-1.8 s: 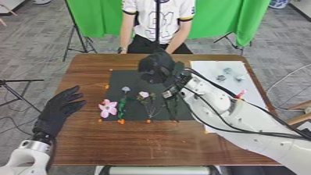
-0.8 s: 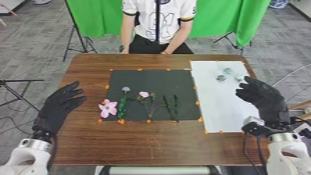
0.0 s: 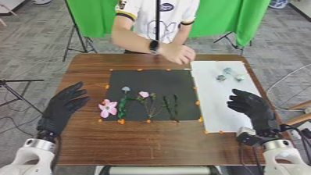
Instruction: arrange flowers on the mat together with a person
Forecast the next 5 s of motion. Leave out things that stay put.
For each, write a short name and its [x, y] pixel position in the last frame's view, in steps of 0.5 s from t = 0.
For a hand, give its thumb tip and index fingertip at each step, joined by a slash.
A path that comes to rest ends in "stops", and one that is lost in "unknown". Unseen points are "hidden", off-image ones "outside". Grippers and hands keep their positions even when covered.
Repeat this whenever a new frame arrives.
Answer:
dark blue-gray flower: [221, 78] [222, 78] hidden hidden [159, 94] stops
left robot hand: [89, 98]/[83, 83] [89, 100]/[83, 85] [88, 101]/[81, 86] [88, 102]/[81, 87] [87, 102]/[81, 87] stops
right robot hand: [228, 105]/[232, 90] [225, 105]/[229, 90] [223, 104]/[227, 90] [224, 105]/[227, 91] [224, 105]/[225, 91] [223, 105]/[224, 90] [224, 105]/[225, 90] [228, 96]/[229, 80] [231, 87]/[233, 71] [235, 81]/[238, 66] [237, 81]/[240, 70]
human hand with wristwatch on the left: [189, 60]/[194, 58] [219, 78]/[225, 76] [209, 70]/[212, 68] [179, 83]/[184, 82] [149, 56]/[153, 58] [126, 53]/[123, 57] [124, 55]/[121, 58] stops

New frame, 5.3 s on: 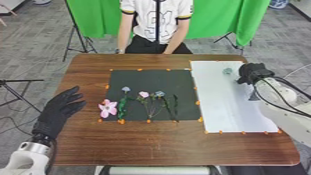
pale blue flower: [239, 78] [213, 79] [177, 77] [169, 85] [169, 90] [171, 88] stops
left robot hand: [86, 103]/[79, 87] [86, 103]/[79, 88] [89, 104]/[82, 89] [88, 104]/[82, 89] [88, 104]/[82, 89] [88, 104]/[82, 89] [89, 103]/[83, 88] [90, 102]/[84, 87] [92, 101]/[85, 85] [93, 100]/[87, 85] [95, 99]/[88, 84]
right robot hand: [238, 82]/[240, 73] [213, 81]/[214, 73] [180, 79]/[178, 71] [172, 86]/[169, 78] [172, 89]/[168, 81] [173, 85]/[170, 76] [188, 89]/[188, 77] [206, 95]/[209, 80] [225, 102]/[230, 84] [228, 103]/[234, 85] [227, 103]/[234, 85]
human hand with wristwatch on the left: [124, 55]/[121, 58] [124, 55]/[121, 58] [124, 55]/[121, 58] [124, 55]/[121, 58] [124, 55]/[121, 58] [124, 55]/[121, 58] [127, 54]/[124, 58] [130, 53]/[127, 57] [134, 52]/[130, 56] [159, 56]/[157, 58] [189, 62]/[190, 62]

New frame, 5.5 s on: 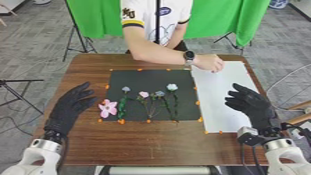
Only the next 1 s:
human hand with wristwatch on the left: [219, 68]/[223, 66] [188, 99]/[195, 102] [148, 28]/[154, 27]

